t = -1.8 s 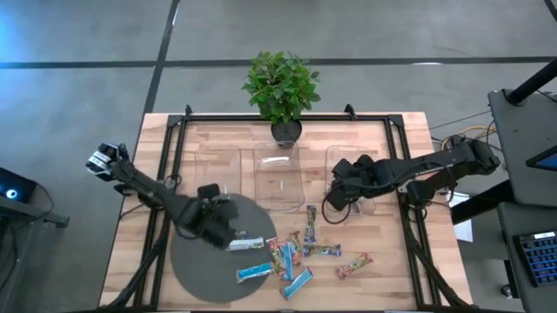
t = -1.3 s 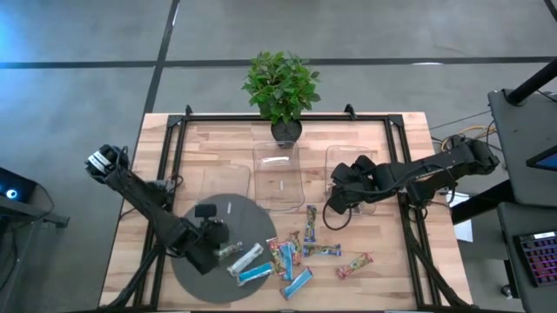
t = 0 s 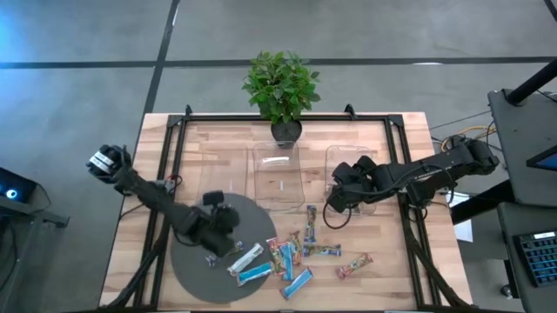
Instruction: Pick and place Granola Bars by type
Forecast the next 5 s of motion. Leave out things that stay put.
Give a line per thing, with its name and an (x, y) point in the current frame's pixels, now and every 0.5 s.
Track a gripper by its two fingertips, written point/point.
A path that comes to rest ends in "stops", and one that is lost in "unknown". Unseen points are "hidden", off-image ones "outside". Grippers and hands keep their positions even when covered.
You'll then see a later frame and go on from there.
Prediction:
granola bar with dark blue ends: (225, 253) (225, 253) (225, 253) hidden hidden hidden hidden hidden hidden (232, 244) (233, 202)
robot's left gripper: (238, 215)/(239, 220) (233, 240)/(233, 245) (241, 262)/(242, 268) (244, 268)/(246, 273) (249, 261)/(257, 268) (248, 255)/(255, 263) (230, 251)/(238, 259) (222, 252)/(229, 260) (222, 257)/(228, 265) (228, 259)/(230, 261) (221, 181)/(223, 182)
robot's right gripper: (334, 185)/(343, 175) (335, 187)/(343, 177) (331, 190)/(340, 179) (343, 208)/(352, 197) (350, 210)/(359, 194) (351, 205)/(359, 188) (351, 205)/(359, 189) (352, 205)/(360, 189) (351, 206)/(360, 190) (350, 204)/(359, 189) (343, 203)/(352, 189)

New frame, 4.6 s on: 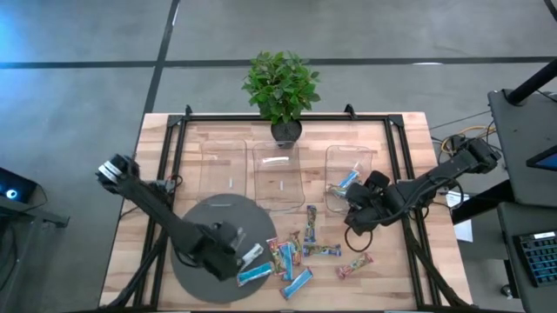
granola bar with dark blue ends: (232, 244) (233, 192) (239, 175) stops
robot's left gripper: (232, 254)/(234, 256) (221, 172)/(224, 172) (230, 181)/(237, 184) (246, 229)/(251, 235) (246, 244)/(252, 249) (246, 252)/(252, 258) (247, 255)/(253, 262) (244, 256)/(250, 264) (243, 257)/(249, 265) (238, 264)/(244, 271) (235, 269)/(241, 277)
robot's right gripper: (350, 204)/(358, 189) (343, 204)/(352, 189) (343, 204)/(353, 190) (342, 204)/(350, 189) (339, 217)/(346, 201) (339, 217)/(346, 201) (339, 223)/(344, 206) (355, 245)/(356, 226) (364, 270)/(356, 252) (359, 275)/(351, 257) (357, 270)/(353, 258)

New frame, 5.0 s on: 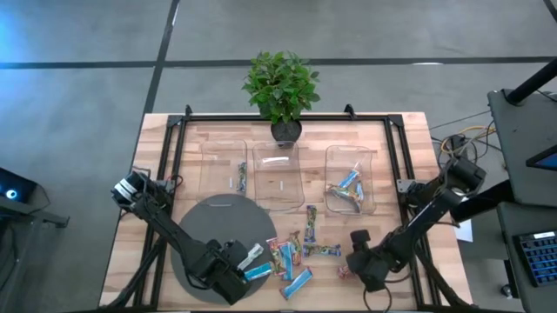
pink-ended granola bar with blue back: (354, 265) (351, 240) (322, 207) (281, 197) (277, 192) stops
robot's left gripper: (235, 269)/(241, 277) (235, 269)/(241, 276) (238, 261)/(244, 268) (238, 262)/(245, 268) (233, 263)/(239, 269) (240, 254)/(247, 260) (243, 256)/(252, 264) (243, 258)/(252, 266) (237, 258)/(244, 264) (233, 265)/(240, 271) (234, 263)/(241, 269)
robot's right gripper: (357, 270)/(353, 258) (364, 259)/(363, 255) (302, 182)/(303, 180) (276, 177)/(282, 172) (316, 185)/(321, 167) (335, 187)/(343, 171) (337, 189)/(345, 173) stops

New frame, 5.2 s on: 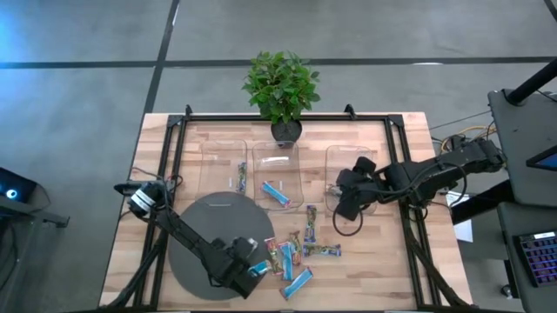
white and pale blue granola bar: (245, 253) (259, 244) (285, 222) (298, 217) (303, 215) (303, 215) (303, 214) (304, 207) (318, 192) (349, 174) hidden
robot's left gripper: (239, 262)/(244, 266) (255, 251)/(258, 254) (281, 221)/(283, 225) (295, 217)/(297, 222) (300, 215)/(302, 220) (303, 215)/(305, 219) (302, 214)/(305, 218) (295, 214)/(298, 218) (283, 212)/(288, 217) (273, 218)/(279, 225) (266, 217)/(273, 223)
robot's right gripper: (336, 194)/(342, 180) (325, 212)/(330, 202) (318, 221)/(323, 211) (312, 218)/(317, 209) (312, 216)/(316, 207) (312, 214)/(315, 208) (312, 212)/(313, 210) (315, 202)/(316, 199) (327, 183)/(329, 181) (352, 173)/(354, 170) (346, 189)/(349, 179)

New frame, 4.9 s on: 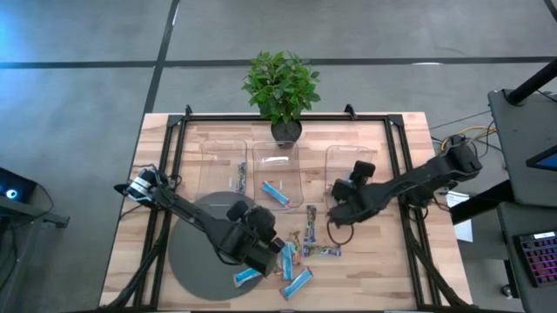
granola bar with dark blue ends: (322, 250) (322, 250) (322, 250) (322, 250) (322, 250) (322, 250) (322, 250) (323, 250) (324, 248) (316, 239) (307, 233)
robot's left gripper: (268, 216)/(275, 222) (262, 221)/(269, 227) (252, 235)/(260, 240) (261, 273)/(266, 280) (258, 280)/(262, 287) (259, 278)/(263, 286) (244, 284)/(249, 292) (240, 281)/(245, 288) (240, 278)/(245, 286) (246, 257)/(252, 264) (268, 227)/(272, 228)
robot's right gripper: (348, 185)/(351, 177) (352, 185)/(360, 175) (362, 195)/(371, 187) (356, 219)/(363, 208) (352, 236)/(355, 223) (336, 254)/(337, 241) (330, 256)/(332, 243) (331, 256)/(332, 246) (333, 253)/(334, 249) (323, 247)/(323, 243) (316, 236)/(316, 232)

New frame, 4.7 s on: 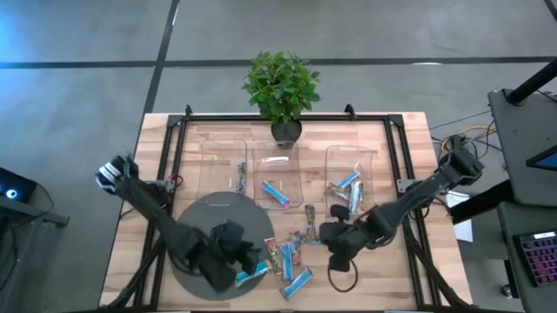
granola bar with dark blue ends: (313, 238) (302, 230) (293, 223) (292, 224) (292, 224) (291, 220) (290, 216) (262, 200) (228, 182) (218, 175) hidden
robot's left gripper: (255, 246)/(261, 251) (269, 221)/(271, 220) (274, 223)/(276, 223) (284, 221)/(287, 221) (287, 225)/(290, 225) (288, 223)/(289, 224) (286, 218)/(287, 219) (250, 175)/(251, 176) (220, 173)/(222, 173) (216, 171)/(218, 171) (222, 173)/(228, 173)
robot's right gripper: (322, 242)/(322, 238) (311, 237)/(311, 233) (302, 229)/(303, 224) (303, 229)/(303, 225) (303, 228)/(304, 224) (303, 228)/(304, 224) (307, 226)/(310, 215) (322, 212)/(328, 195) (330, 206)/(335, 192) (326, 200)/(332, 187) (324, 188)/(332, 176)

